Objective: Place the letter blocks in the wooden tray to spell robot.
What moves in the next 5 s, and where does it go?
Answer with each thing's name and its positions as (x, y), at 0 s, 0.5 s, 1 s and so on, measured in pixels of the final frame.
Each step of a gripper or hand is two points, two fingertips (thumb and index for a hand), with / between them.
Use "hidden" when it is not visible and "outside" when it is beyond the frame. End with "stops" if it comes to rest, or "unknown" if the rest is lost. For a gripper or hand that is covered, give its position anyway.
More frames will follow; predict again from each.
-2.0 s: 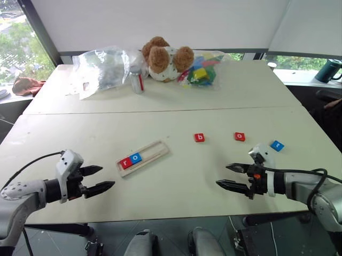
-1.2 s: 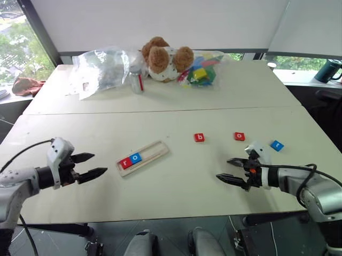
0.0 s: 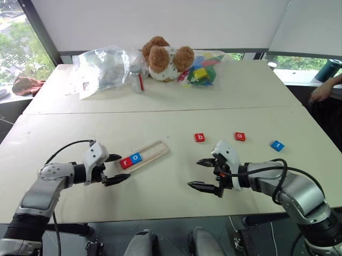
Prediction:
wooden tray: (143, 158) (144, 157) (172, 163) (178, 163) (173, 163) stops
red letter r block: (126, 163) (127, 161) (152, 163) (160, 161) (157, 158) (156, 159) (153, 159) (157, 158) stops
blue letter o block: (135, 158) (136, 157) (163, 162) (171, 160) (167, 159) (166, 160) (164, 160) (167, 159) stops
red letter b block: (199, 138) (199, 138) (202, 138) (201, 137) (198, 137) (197, 137) (194, 137) (226, 156) (230, 164) stops
red letter o block: (240, 137) (240, 137) (243, 137) (243, 137) hidden (236, 136) (233, 134) (237, 136) stops
blue letter t block: (277, 146) (277, 146) (281, 147) (279, 147) (275, 145) (273, 144) (270, 142) (275, 145) stops
left gripper: (122, 157)/(131, 175) (123, 156)/(131, 172) (151, 155)/(153, 174) (157, 153)/(158, 172) (140, 146)/(144, 166) (125, 140)/(135, 159) (125, 143)/(135, 162) (154, 151)/(160, 175) (159, 153)/(164, 175) (151, 151)/(157, 174) (144, 150)/(149, 173)
right gripper: (196, 163)/(187, 183) (197, 163)/(188, 183) (223, 153)/(211, 168) (229, 139)/(211, 151) (218, 127)/(196, 135) (207, 133)/(193, 139) (199, 134)/(189, 137) (230, 153)/(220, 155) (236, 161)/(223, 161) (235, 159)/(228, 167) (234, 157)/(232, 173)
human hand: (312, 96)/(310, 102) outside outside outside (306, 110)/(310, 118) (305, 110)/(309, 118) (301, 109)/(305, 117) (308, 111)/(312, 120) stops

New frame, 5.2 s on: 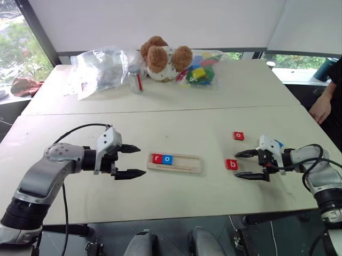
red letter b block: (231, 164) (214, 157) (187, 154) (181, 160) (176, 159) (173, 160) (172, 157) (173, 155) stops
left gripper: (141, 150)/(146, 172) (136, 152)/(141, 173) (134, 152)/(140, 173) (136, 154)/(143, 175) (137, 153)/(144, 173) (138, 152)/(145, 172) (139, 151)/(146, 171) (139, 150)/(147, 170) (142, 148)/(149, 168) (153, 139)/(160, 161) (156, 142)/(162, 164)
right gripper: (234, 156)/(234, 175) (215, 152)/(214, 163) (189, 148)/(187, 159) (183, 154)/(181, 165) (178, 153)/(176, 164) (174, 154)/(173, 166) (174, 147)/(171, 167) (176, 140)/(173, 161) (188, 133)/(180, 151) (242, 122)/(219, 127) (245, 133)/(229, 136)

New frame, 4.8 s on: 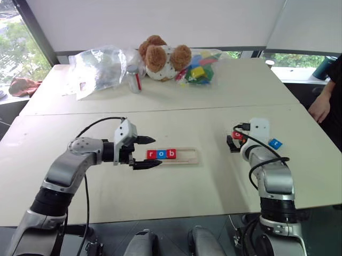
red letter o block: (238, 135) (236, 135) (222, 150) (220, 154) (219, 154) (222, 154) (200, 142) (188, 147) (182, 151) (180, 153) (183, 153)
left gripper: (156, 141)/(162, 162) (155, 144)/(162, 166) (153, 146)/(160, 167) (152, 147)/(157, 168) (149, 143)/(152, 166) (141, 150)/(145, 172) (137, 147)/(143, 169) (139, 151)/(145, 172) (142, 151)/(148, 172) stops
right gripper: (247, 132)/(228, 136) (241, 134)/(230, 135) (227, 148)/(216, 149) (231, 137)/(209, 142) (227, 141)/(228, 163) (218, 146)/(220, 163) (198, 136)/(199, 148) (186, 141)/(187, 152) (181, 145)/(182, 157) (178, 147)/(180, 158) (182, 147)/(183, 158)

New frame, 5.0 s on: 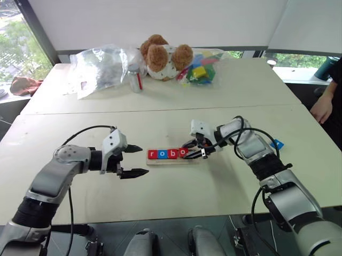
left gripper: (143, 149)/(149, 171) (144, 149)/(150, 171) (144, 150)/(151, 171) (145, 150)/(152, 171) (145, 150)/(152, 171) (145, 150)/(152, 170) (145, 149)/(151, 170) (147, 148)/(154, 169) (160, 140)/(166, 164) (166, 144)/(173, 167) (165, 144)/(172, 167)
right gripper: (182, 147)/(183, 158) (180, 143)/(182, 164) (182, 140)/(187, 162) (181, 139)/(184, 160) (183, 133)/(185, 154) (188, 129)/(189, 151) (184, 131)/(186, 153) (207, 115)/(201, 134) (274, 125)/(254, 130) (279, 146)/(261, 149) (278, 144)/(266, 139)

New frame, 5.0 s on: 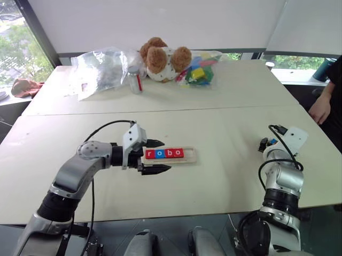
blue letter t block: (273, 142) (254, 141) (224, 146) (218, 148) (218, 148) (218, 148) (215, 146) (194, 149) (191, 151) stops
left gripper: (165, 144)/(172, 167) (161, 145)/(168, 167) (157, 145)/(163, 168) (152, 145)/(158, 167) (147, 144)/(151, 167) (145, 143)/(150, 165) (145, 143)/(150, 165) (146, 143)/(151, 165) stops
right gripper: (278, 144)/(266, 139) (260, 141)/(247, 142) (230, 144)/(216, 145) (224, 142)/(209, 151) (218, 141)/(217, 158) (217, 141)/(217, 159) (216, 141)/(215, 151) (193, 144)/(195, 155) (191, 145)/(192, 156) (190, 143)/(192, 157) (193, 137)/(196, 157)

